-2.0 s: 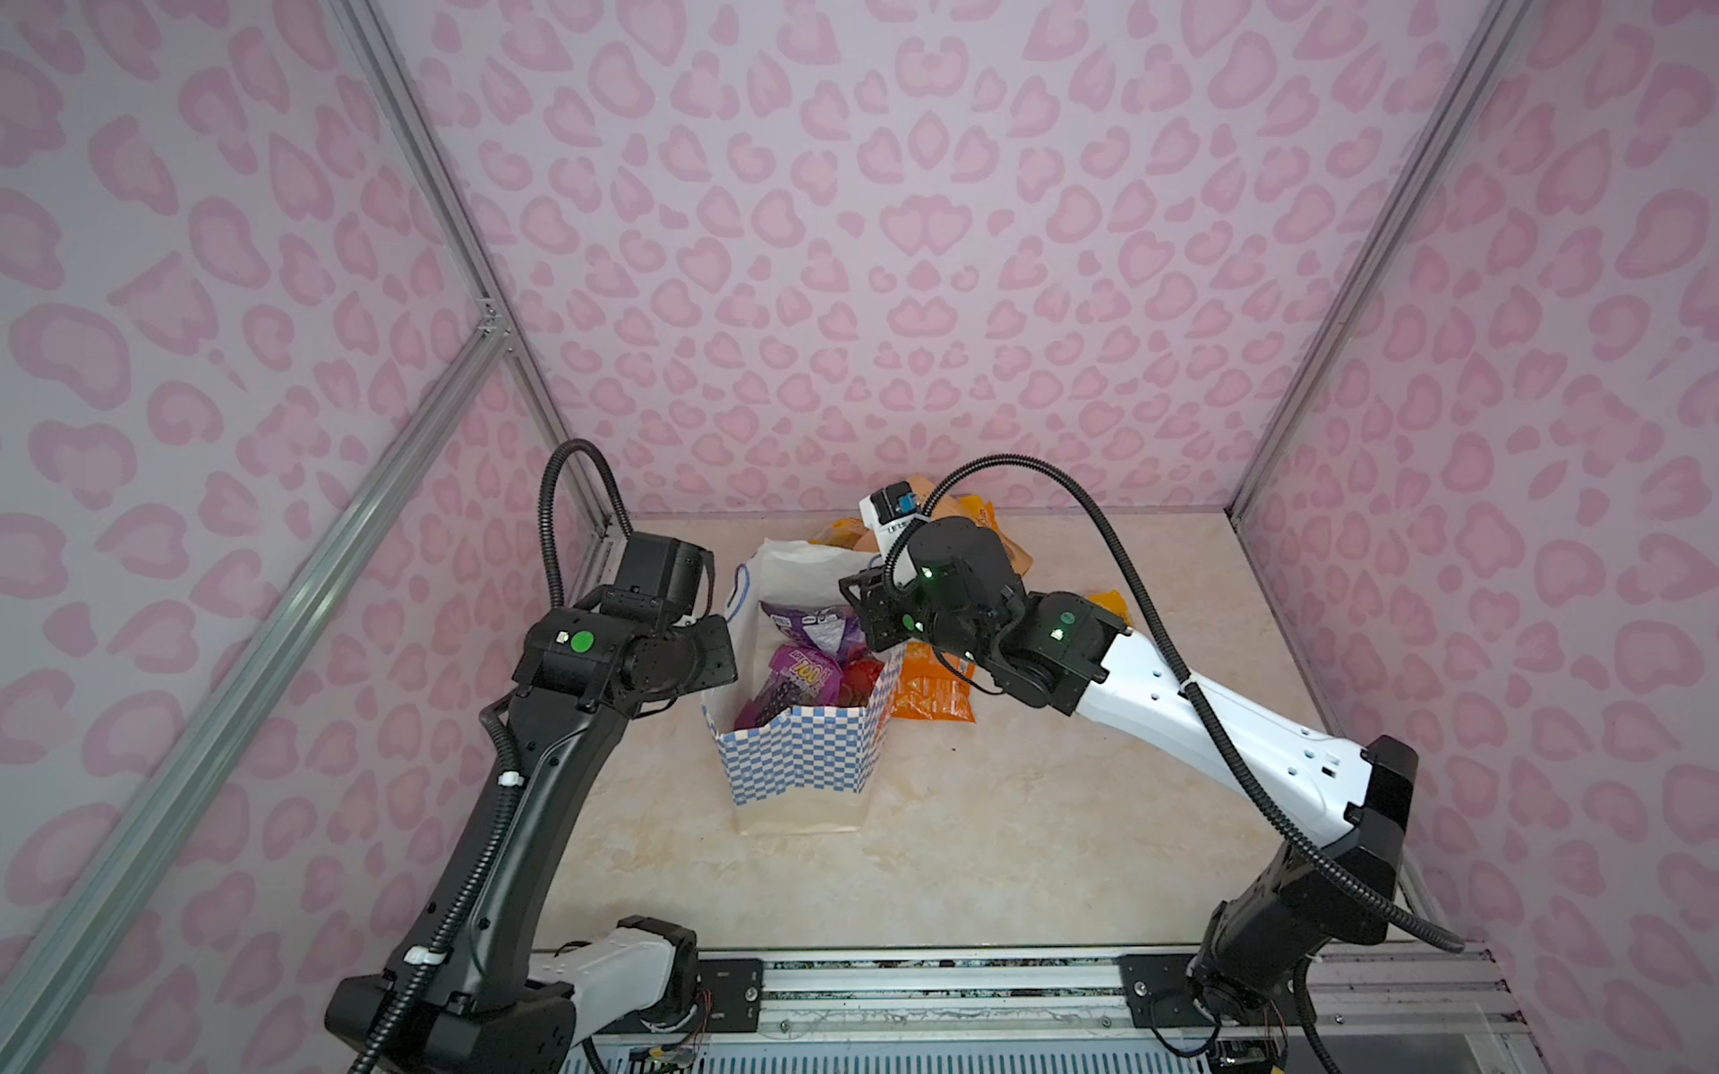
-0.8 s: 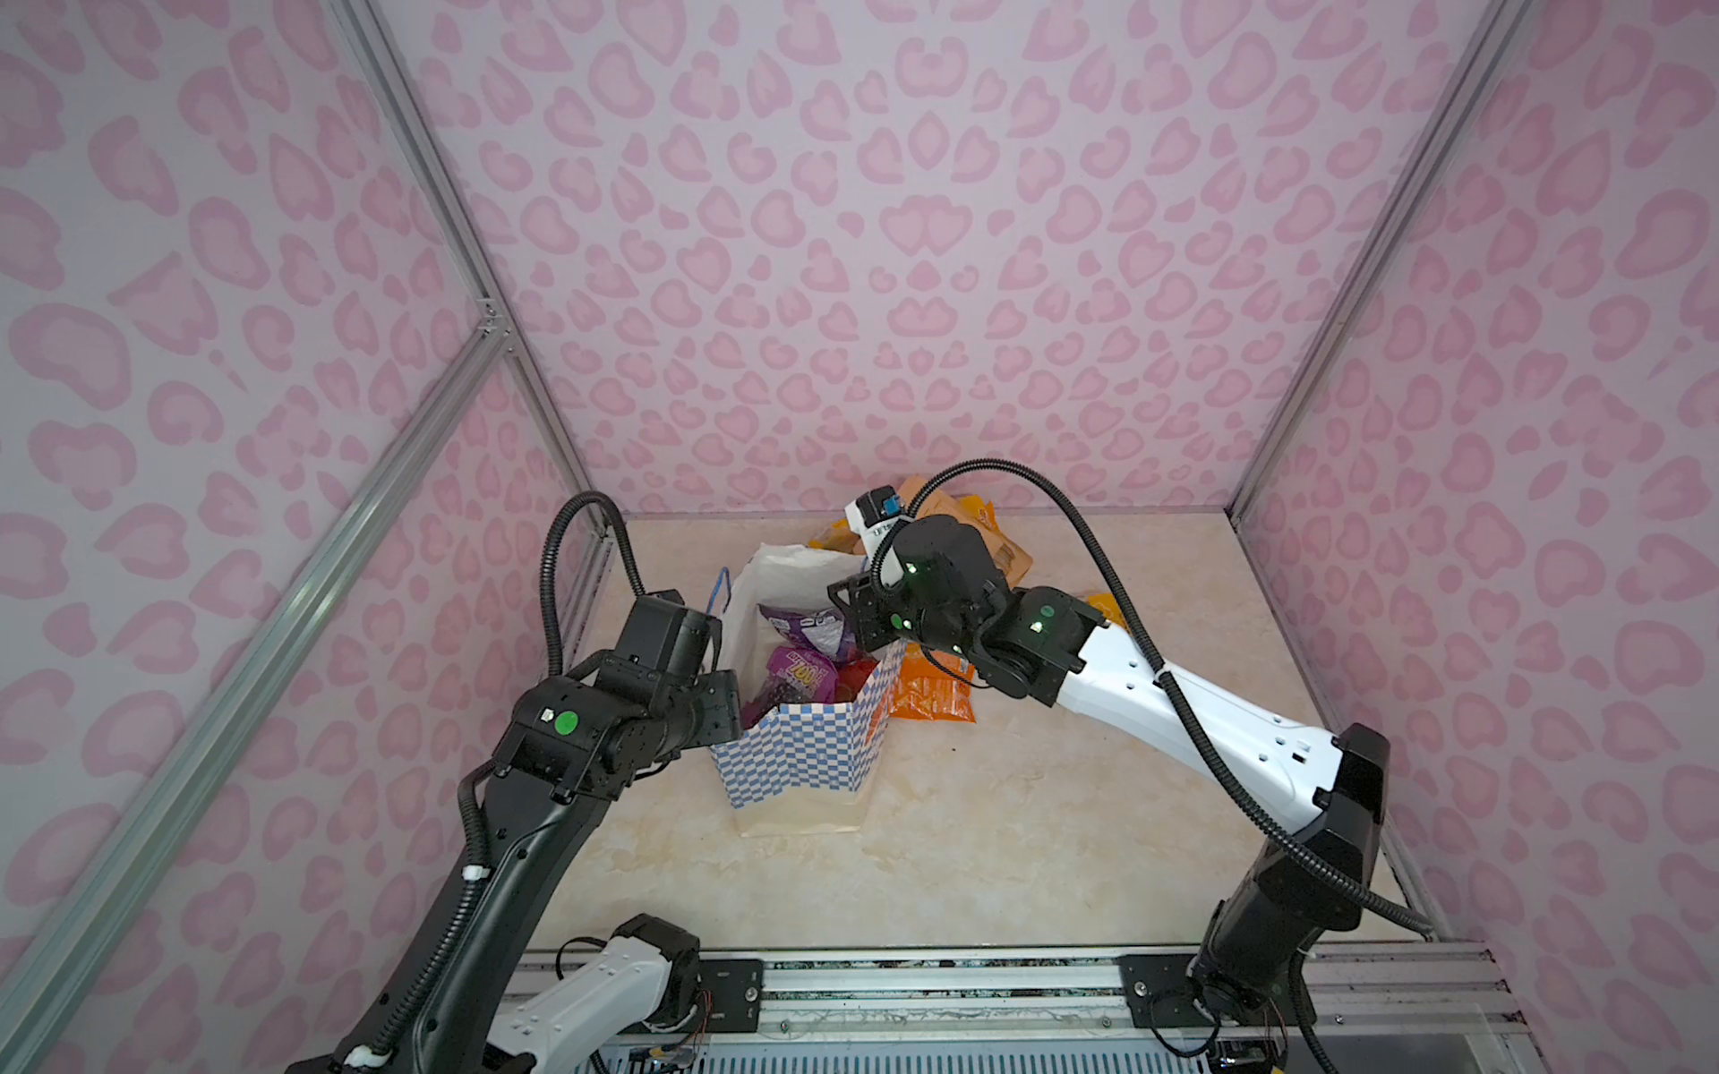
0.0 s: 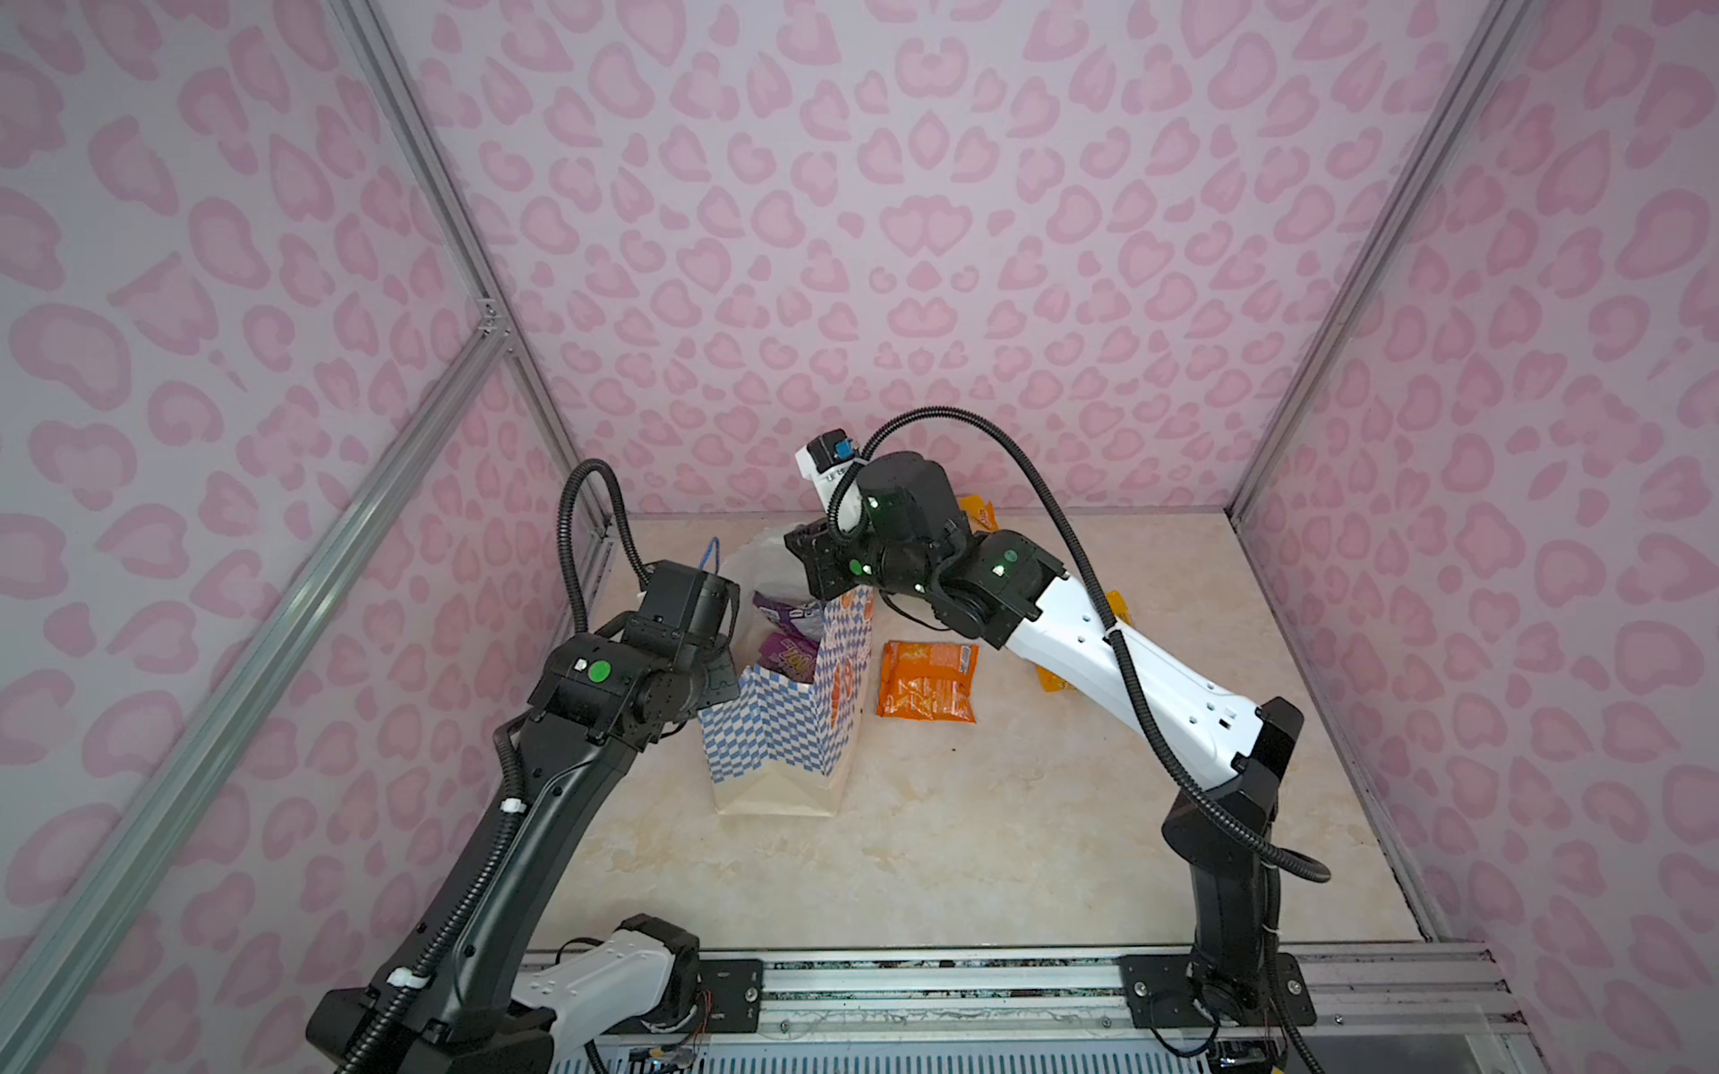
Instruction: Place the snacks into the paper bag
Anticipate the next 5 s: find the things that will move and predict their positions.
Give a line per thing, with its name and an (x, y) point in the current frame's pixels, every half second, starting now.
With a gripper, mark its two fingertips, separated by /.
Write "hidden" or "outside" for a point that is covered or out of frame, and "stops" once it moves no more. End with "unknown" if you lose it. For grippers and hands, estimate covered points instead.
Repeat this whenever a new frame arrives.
flat yellow snack pouch: (1082, 639) (1082, 639) (1082, 639) (1082, 639) (1082, 639) (1080, 637) (1078, 634) (1071, 634) (1065, 634) (1050, 627) (993, 580)
robot's right gripper: (787, 539)/(793, 536) (813, 550)/(874, 528) (1082, 585)/(1149, 602) (1131, 629)/(1161, 674) (1132, 633)/(1132, 679) (1143, 623)/(1135, 659) (1153, 614)/(1142, 645) (1130, 604)/(1130, 632) (1111, 615)/(1119, 630) (1113, 616)/(1113, 617) (1104, 544)/(1105, 545)

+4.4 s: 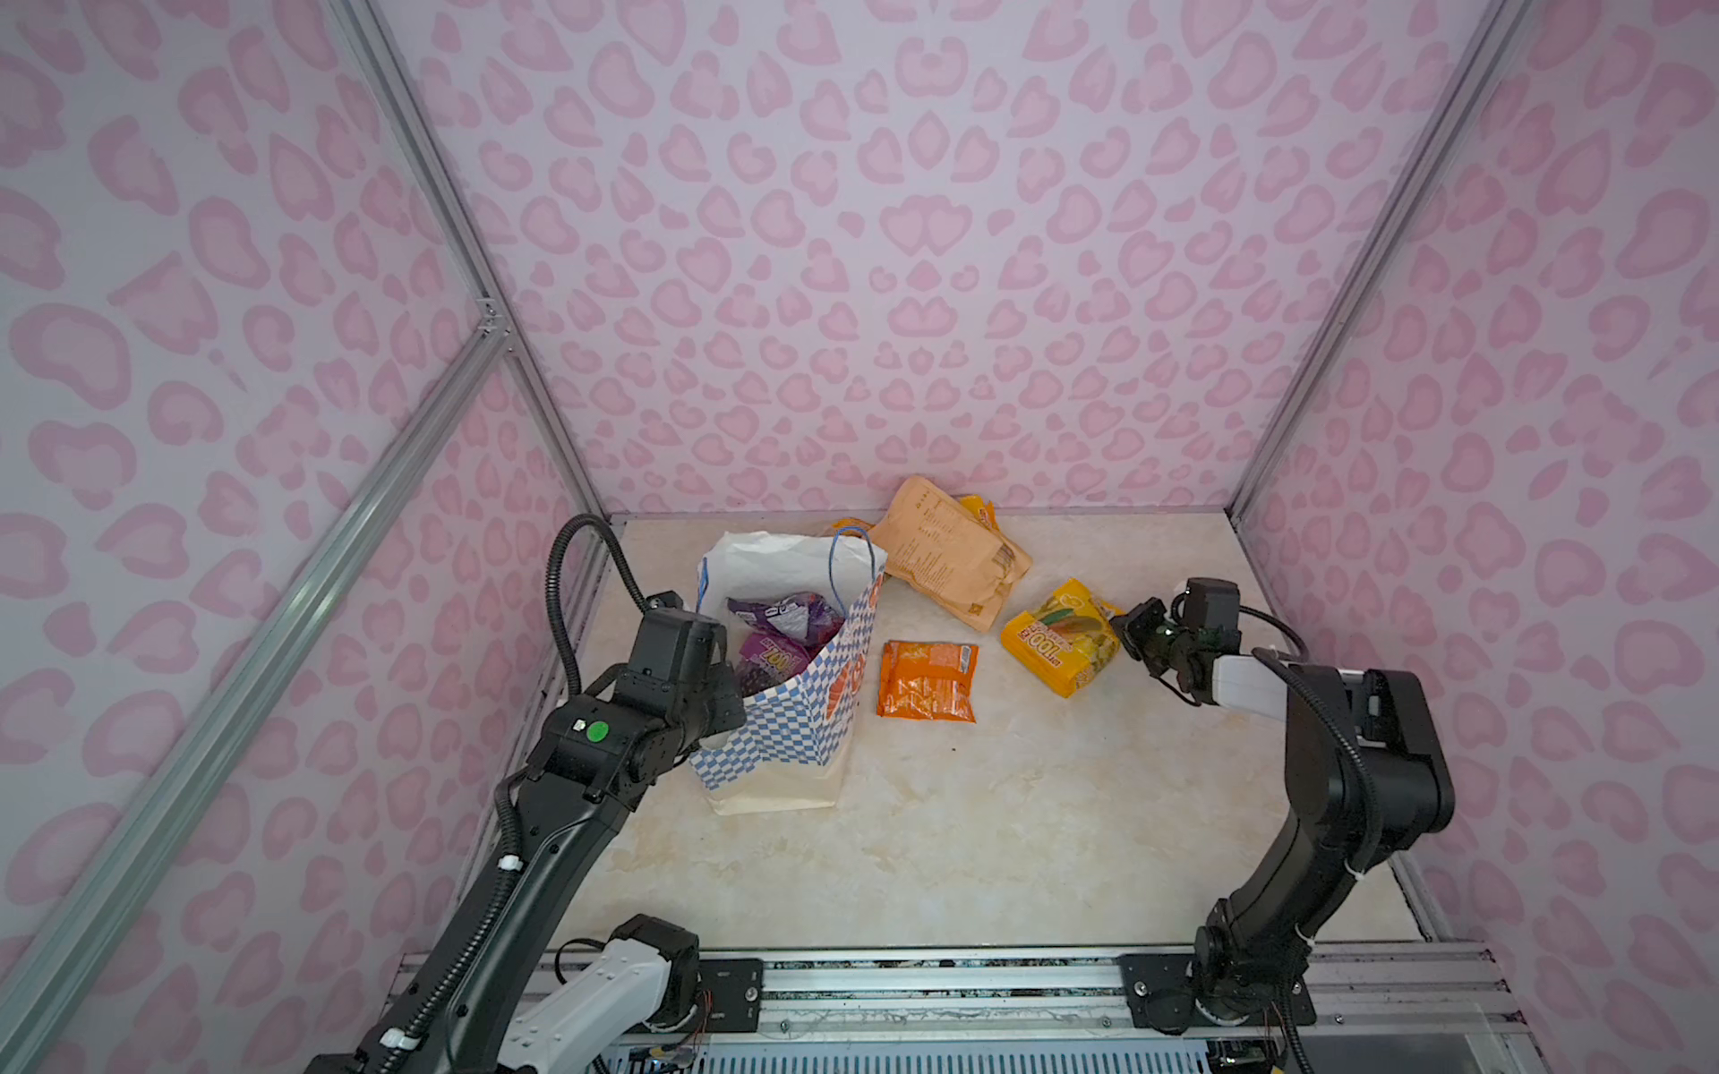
flat yellow snack pouch: (1061, 636) (1004, 589) (947, 542) (851, 530) (790, 576) (771, 639) (752, 679) stops
robot's right gripper: (1111, 620)/(1112, 622) (1112, 564)/(1113, 565) (1013, 489)/(1015, 489) (831, 457)/(833, 456) (763, 514)/(765, 513) (746, 594)/(748, 593) (731, 591)/(781, 567) (849, 557)/(921, 527) (969, 655)/(1029, 657) (939, 665)/(989, 671) (921, 648)/(960, 656)

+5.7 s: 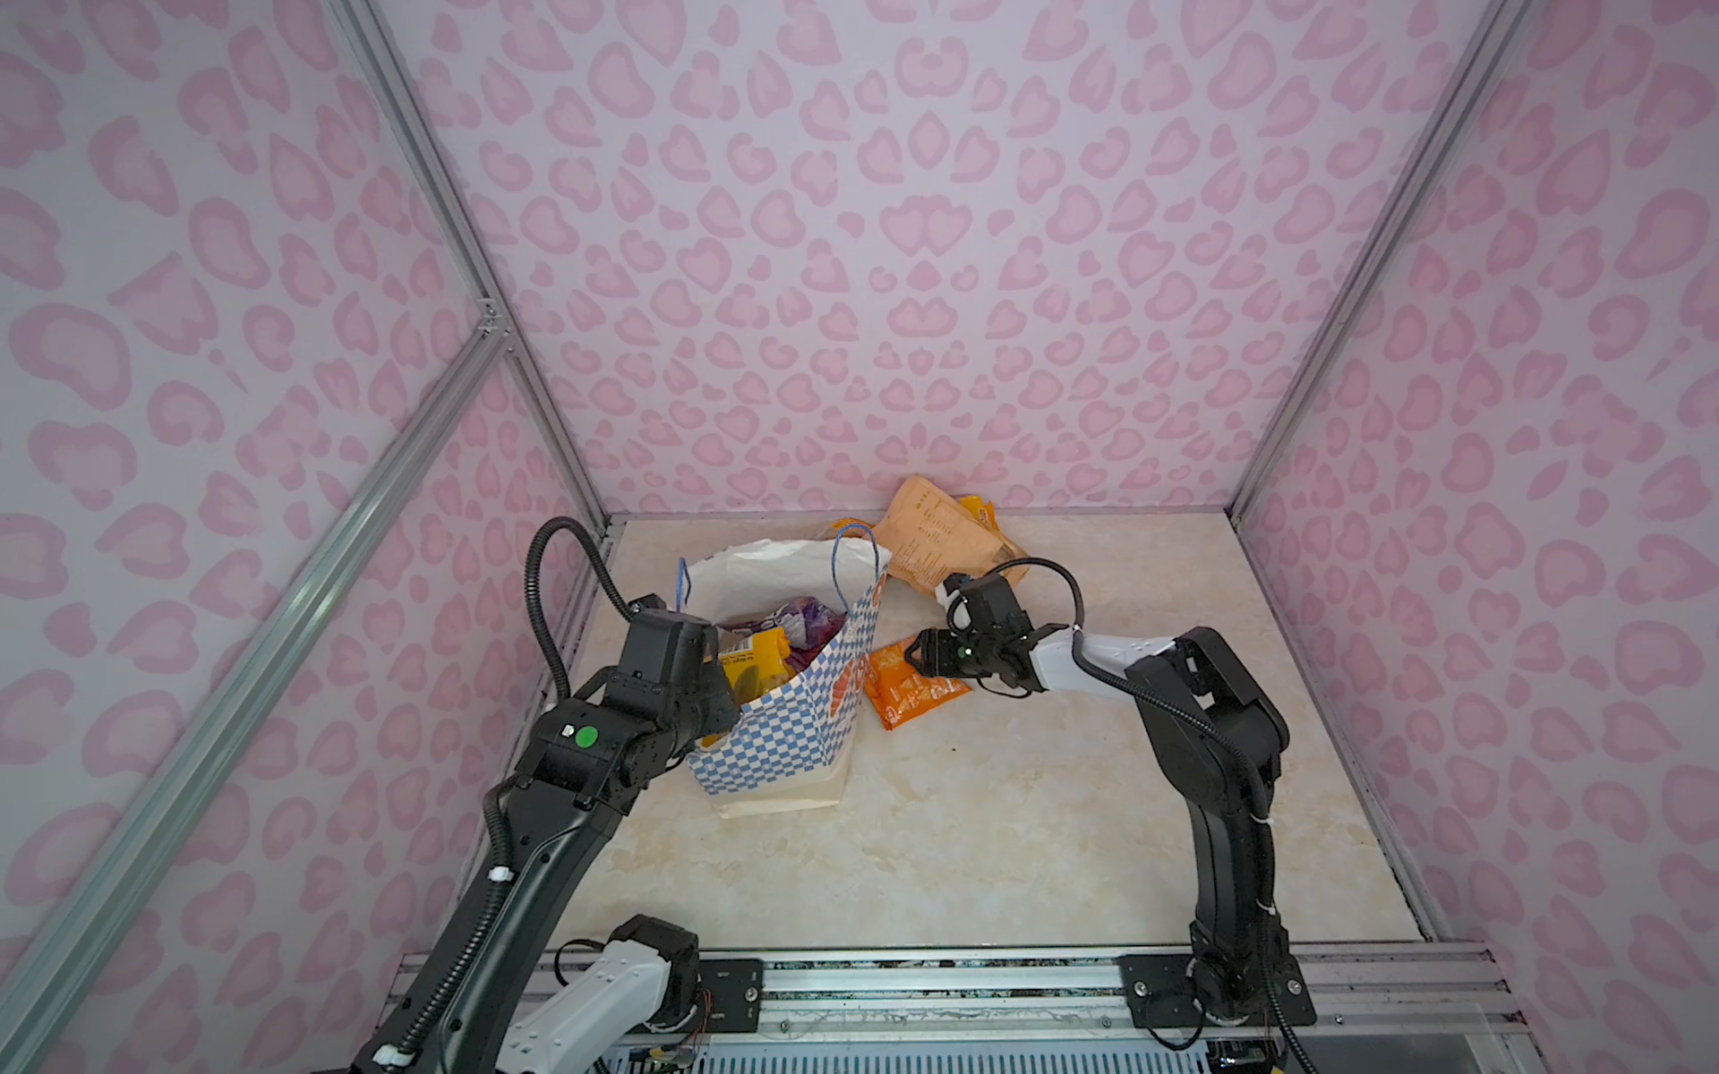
orange snack packet: (913, 682) (937, 690) (932, 626) (872, 547) (789, 534) (777, 590) (772, 634) (774, 649) (778, 652) (786, 644) (806, 633)
robot's right gripper: (907, 661)/(938, 662) (936, 668)/(946, 669) (970, 590)/(976, 589) (909, 516)/(915, 513) (789, 506)/(795, 503) (773, 563)/(776, 562) (767, 616)/(776, 611) (726, 641)/(769, 612) (762, 643)/(773, 634) (767, 638)/(768, 637) (769, 590)/(794, 577)

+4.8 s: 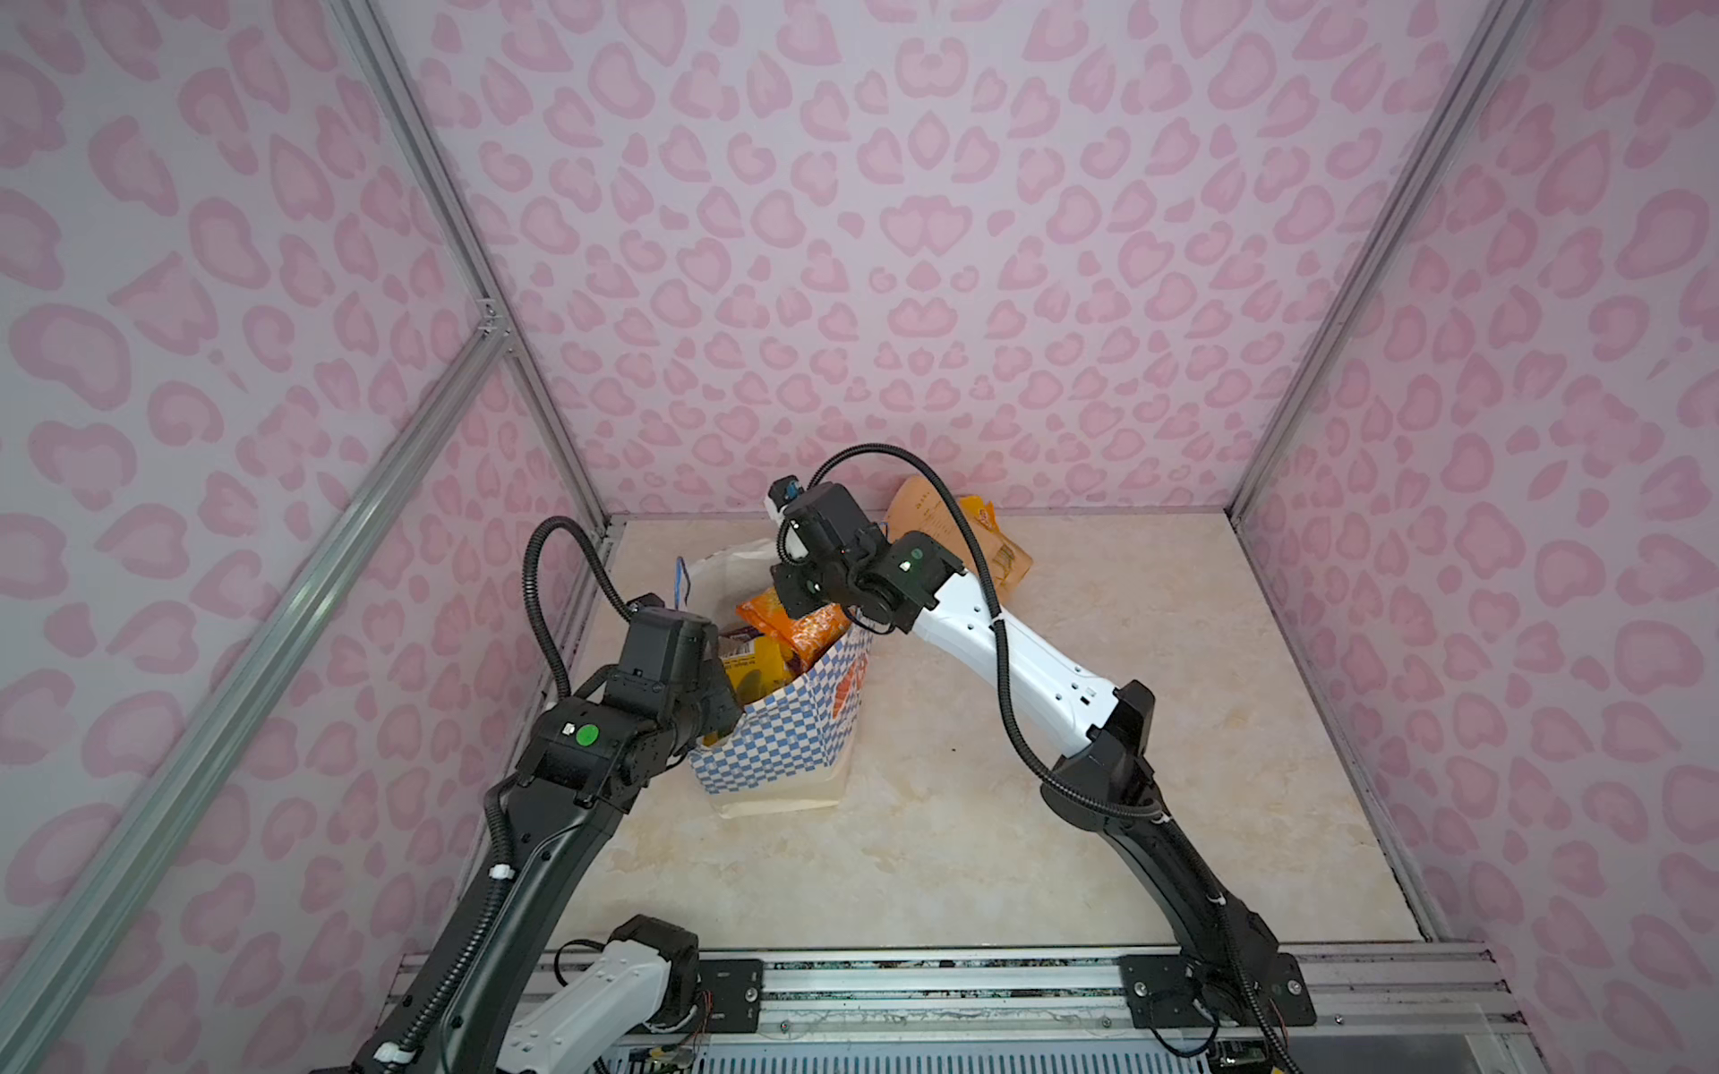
large tan snack pouch: (951, 553) (951, 553) (951, 553) (951, 553) (940, 580) (927, 614) (913, 647) (912, 647) (923, 631) (947, 573) (914, 501)
robot's right gripper: (778, 577)/(783, 575) (781, 571)/(838, 538) (982, 561)/(1047, 559) (1007, 520)/(1053, 534) (949, 577)/(989, 587) (922, 640)/(968, 643) (926, 637)/(963, 650) (900, 641)/(926, 655) (922, 642)/(932, 649) (976, 591)/(982, 592) (939, 525)/(944, 524)

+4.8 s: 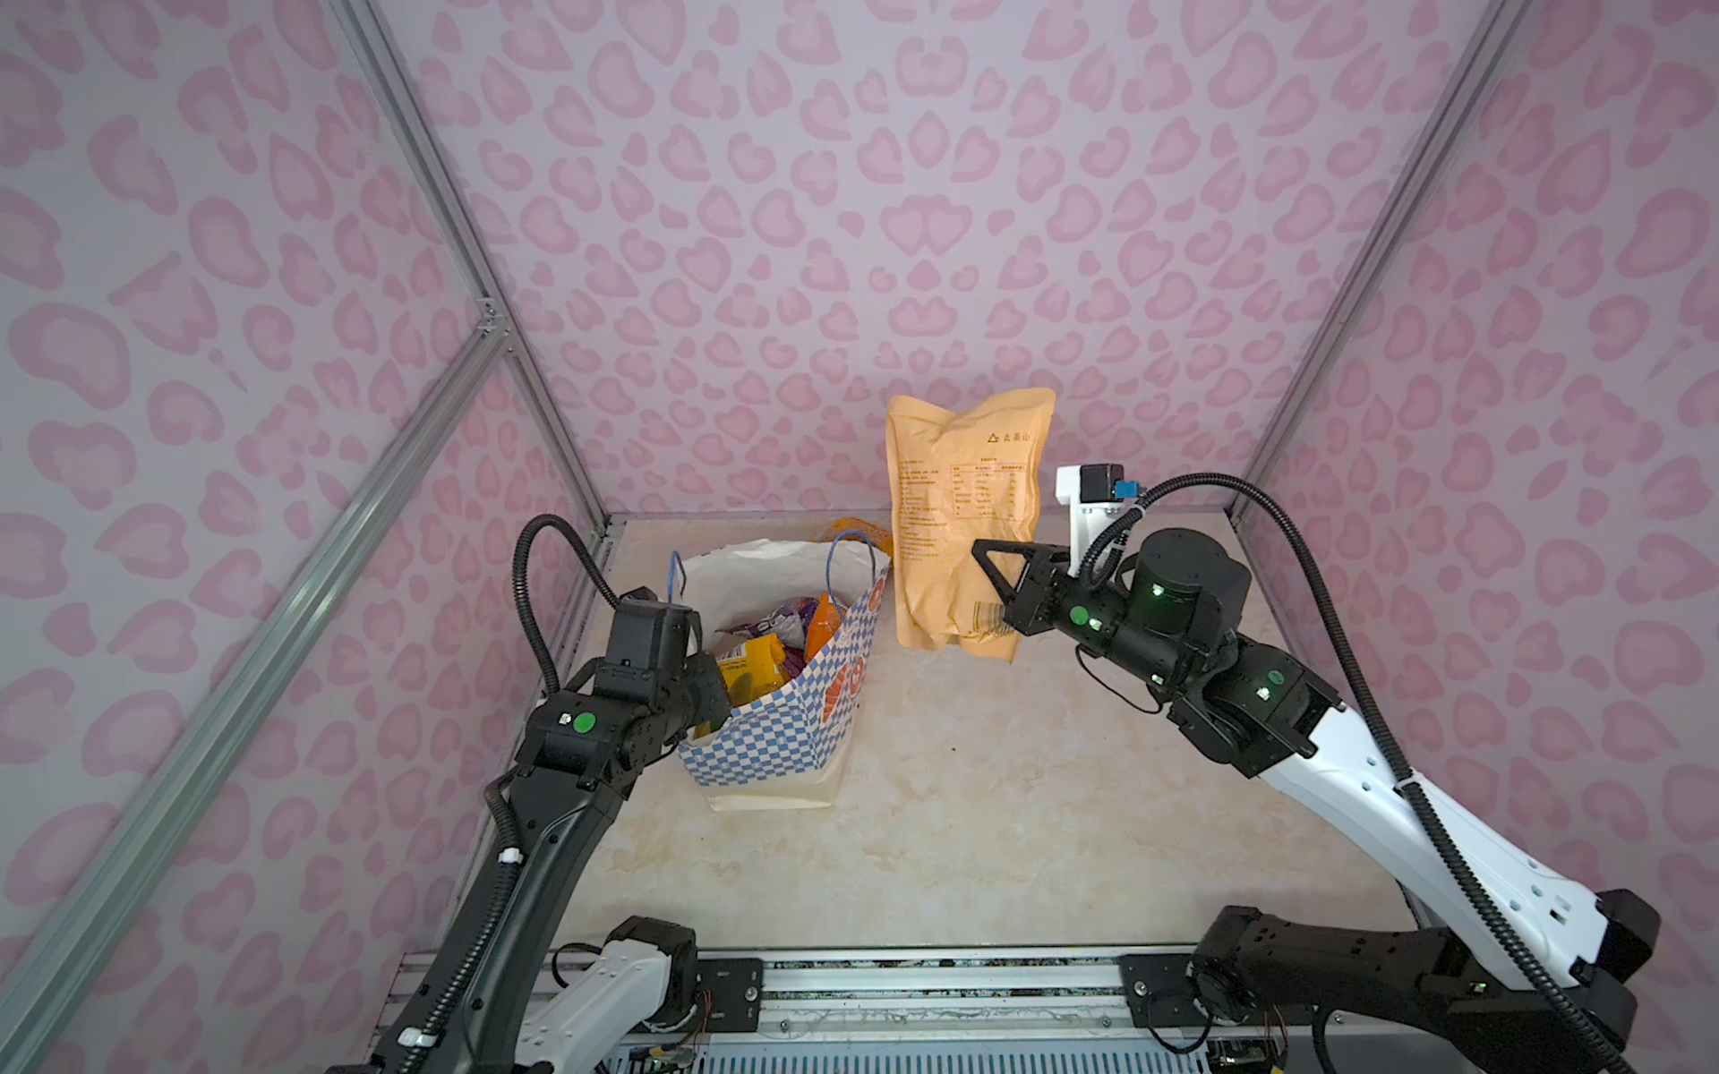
large tan snack pouch: (964, 521) (815, 462) (749, 490) (768, 536) (772, 584) (770, 618) (769, 636) (782, 639) (786, 637) (784, 634) (762, 642)
robot's right gripper: (975, 546)/(979, 546) (835, 488)/(837, 487) (755, 516)/(757, 515) (773, 556)/(776, 555) (786, 605)/(788, 604) (776, 612)/(778, 613) (784, 635)/(786, 635) (798, 635)/(800, 635) (799, 629)/(801, 629) (793, 636)/(795, 636) (765, 650)/(767, 650)

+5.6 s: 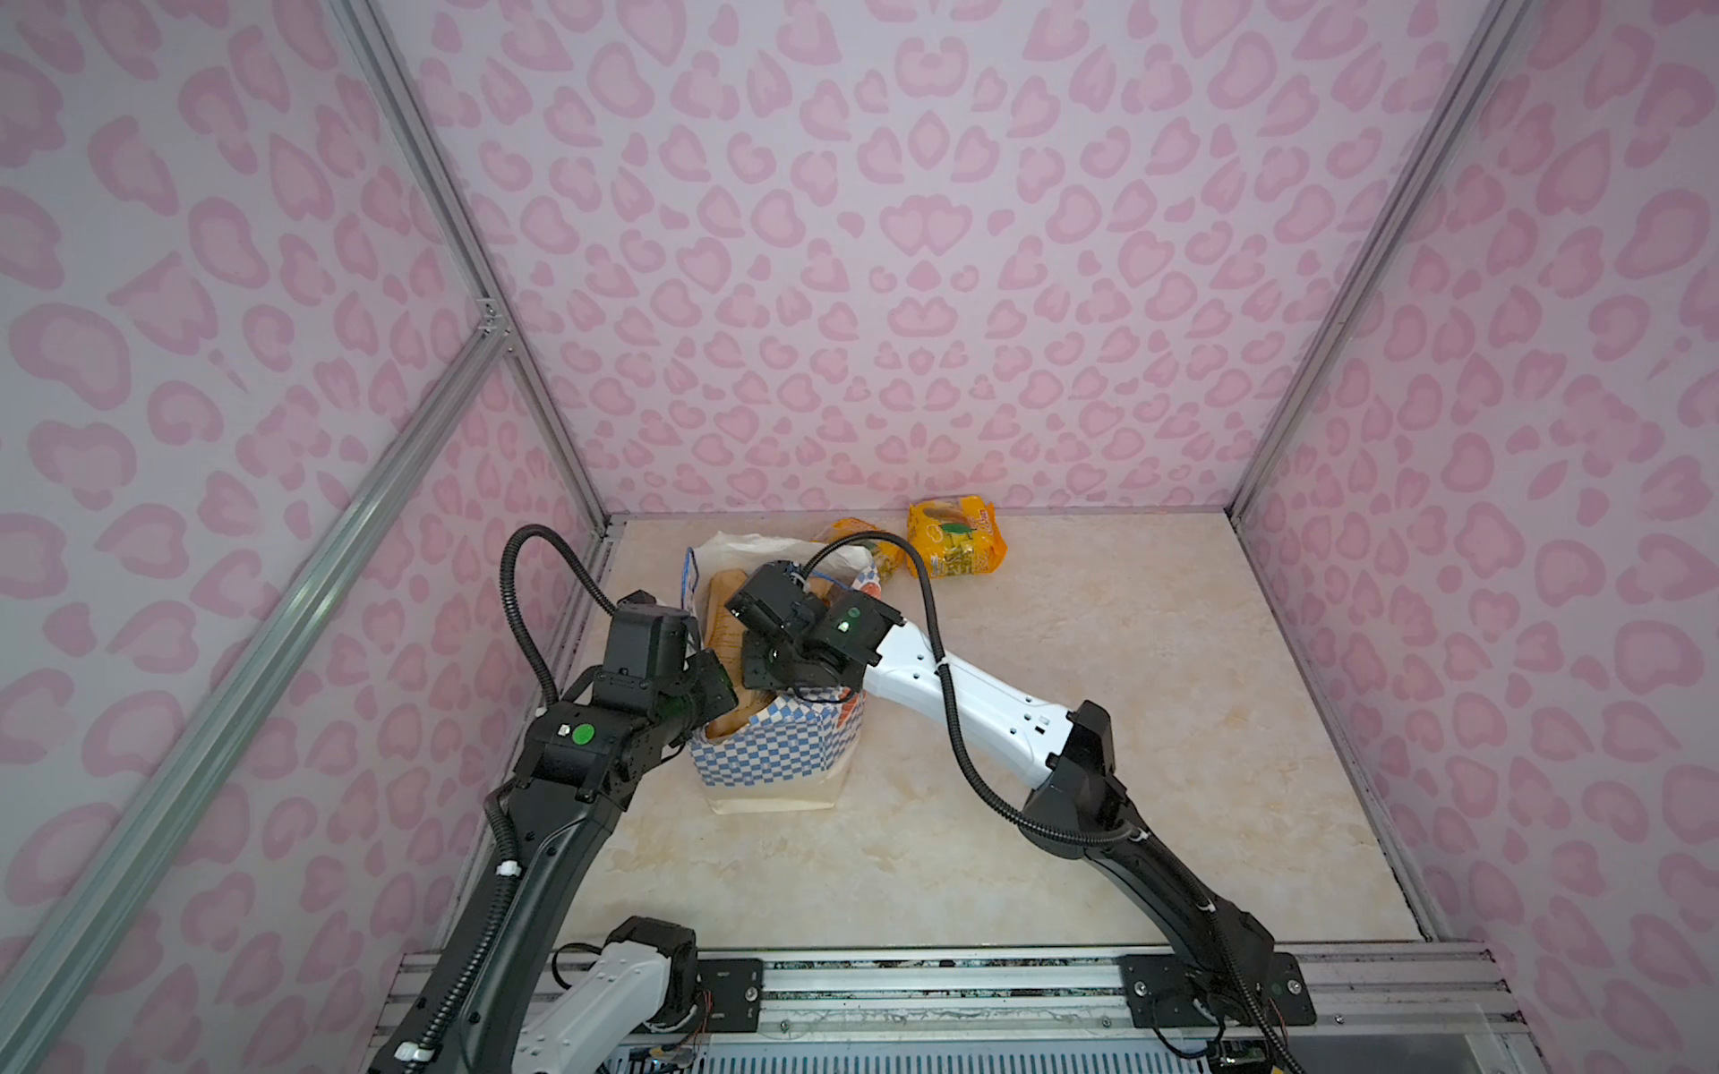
crumpled yellow snack pouch: (954, 537) (954, 537) (954, 537) (954, 537) (954, 537) (954, 537) (953, 540) (957, 558) (1017, 591) (1021, 564) (1002, 537)
robot's right gripper: (762, 664)/(770, 664) (791, 588)/(851, 581) (899, 538)/(978, 529) (1025, 552)/(1076, 572) (998, 530)/(1028, 550) (998, 539)/(1018, 554) (991, 544)/(996, 547) (1001, 554)/(1002, 555) (1027, 557)/(1027, 558) (1038, 532)/(1039, 533) (955, 474)/(956, 475)

